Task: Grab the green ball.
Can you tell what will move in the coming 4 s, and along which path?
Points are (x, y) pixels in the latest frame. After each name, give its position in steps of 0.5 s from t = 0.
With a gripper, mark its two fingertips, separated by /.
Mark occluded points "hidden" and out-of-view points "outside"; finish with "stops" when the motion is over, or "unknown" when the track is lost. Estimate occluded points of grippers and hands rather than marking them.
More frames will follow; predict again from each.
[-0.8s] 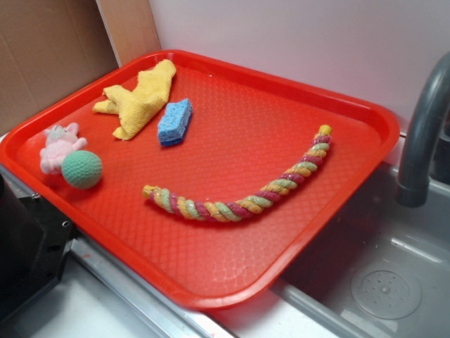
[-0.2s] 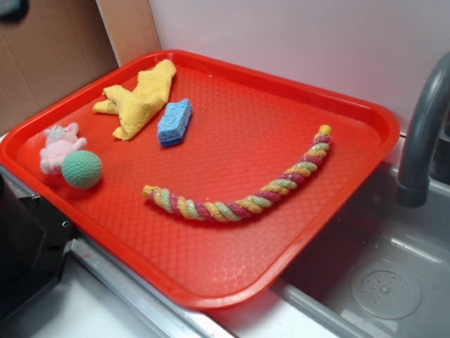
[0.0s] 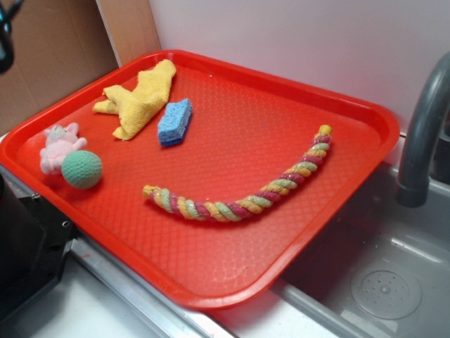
green ball: (82, 170) (82, 170) (82, 170) (89, 176) (88, 174) (88, 174) (79, 170) (63, 86) hidden
pink plush toy: (60, 149) (60, 149) (60, 149) (55, 154) (52, 154) stops
robot's right gripper: (4, 32)/(10, 53) (31, 102)/(26, 132) (57, 137)/(56, 167) (86, 152)/(88, 178) (82, 144)/(84, 174) (106, 163)/(106, 193) (98, 162)/(102, 183) (63, 57)/(80, 67) outside

